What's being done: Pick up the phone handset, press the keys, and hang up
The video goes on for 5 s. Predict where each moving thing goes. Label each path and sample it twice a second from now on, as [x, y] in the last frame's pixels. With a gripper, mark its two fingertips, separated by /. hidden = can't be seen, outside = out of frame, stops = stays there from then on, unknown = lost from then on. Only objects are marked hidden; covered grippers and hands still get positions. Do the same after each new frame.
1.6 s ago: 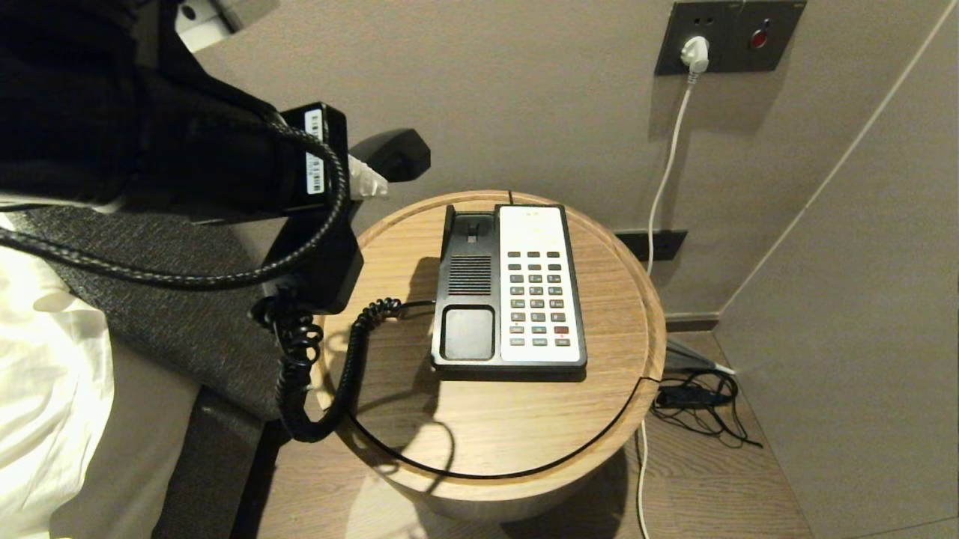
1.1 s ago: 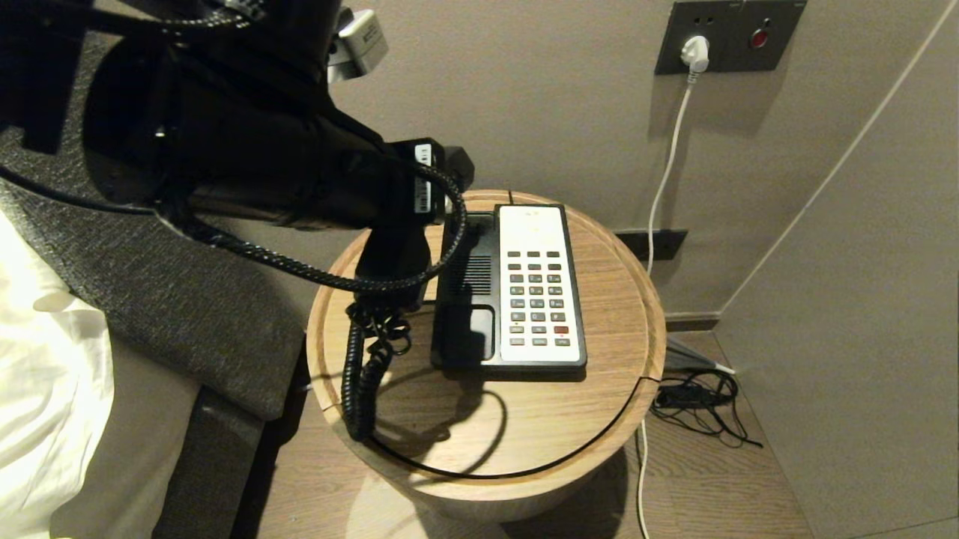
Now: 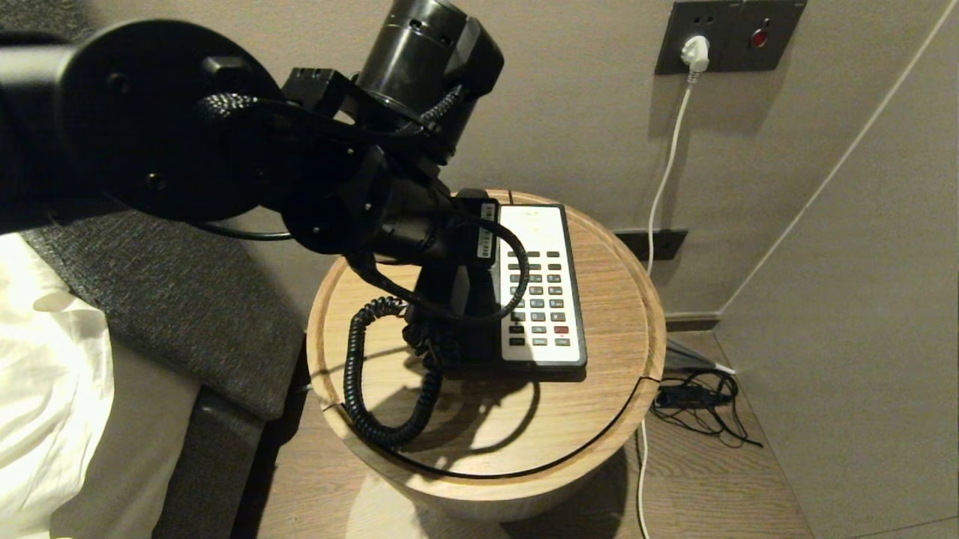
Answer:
black phone handset: [454, 262] [458, 264] [462, 266] [466, 267] [470, 268] stops
robot's left gripper: [439, 238]/[476, 240] [442, 240]/[479, 243] [448, 249]/[484, 253] [458, 255]/[493, 259] [465, 258]/[499, 262] [449, 255]/[511, 260] [419, 238]/[503, 243] [397, 219]/[422, 218] [280, 177]/[284, 176] [224, 155]/[229, 154] [223, 167]/[227, 166]
robot's right gripper: outside outside outside outside outside outside outside [954, 337]/[955, 338] [816, 306]/[817, 307] [619, 293]/[621, 294] [584, 338]/[586, 338]

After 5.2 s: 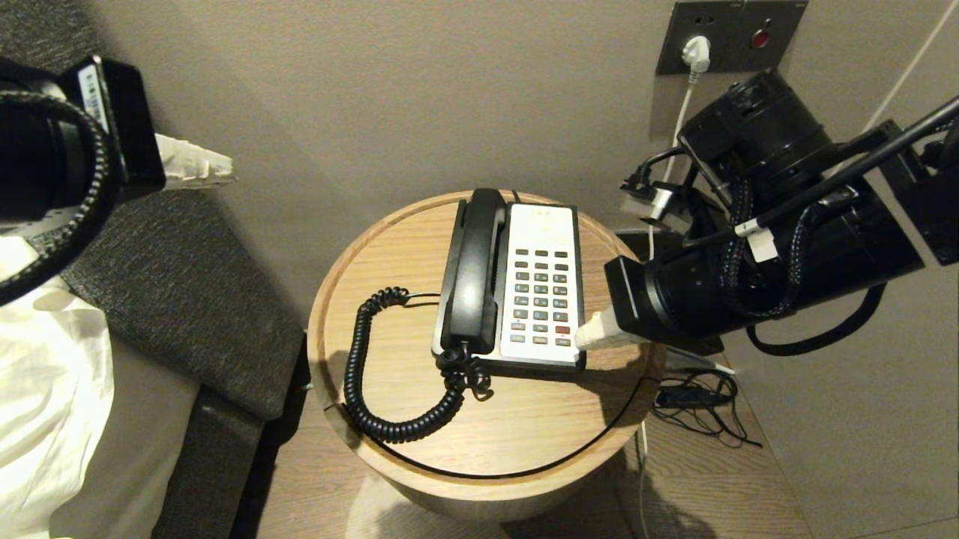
robot's left gripper: [224, 169]/[228, 168] [224, 169]/[228, 168] [226, 170]/[230, 169] [223, 172]/[228, 170] [171, 202]/[176, 201] outside outside outside outside outside outside
robot's right gripper: [579, 340]/[581, 341] [568, 339]/[569, 340] [561, 341]/[563, 341] [564, 337]/[566, 337] [615, 289]/[617, 289] [833, 289]/[835, 290] outside outside outside outside outside

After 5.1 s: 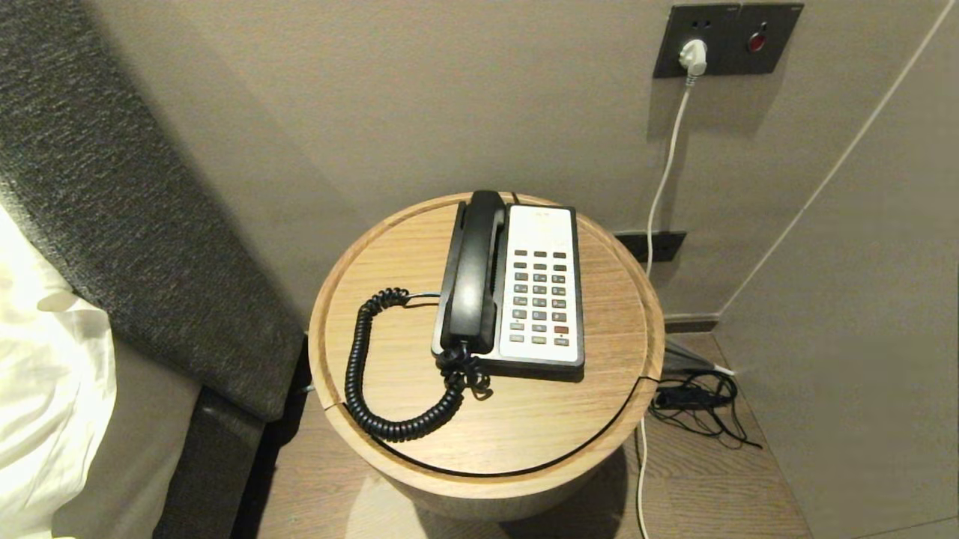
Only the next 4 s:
black phone handset: [475, 271] [475, 271] [475, 271] [475, 271] [475, 271] [475, 271] [475, 275] [476, 285] [478, 298]

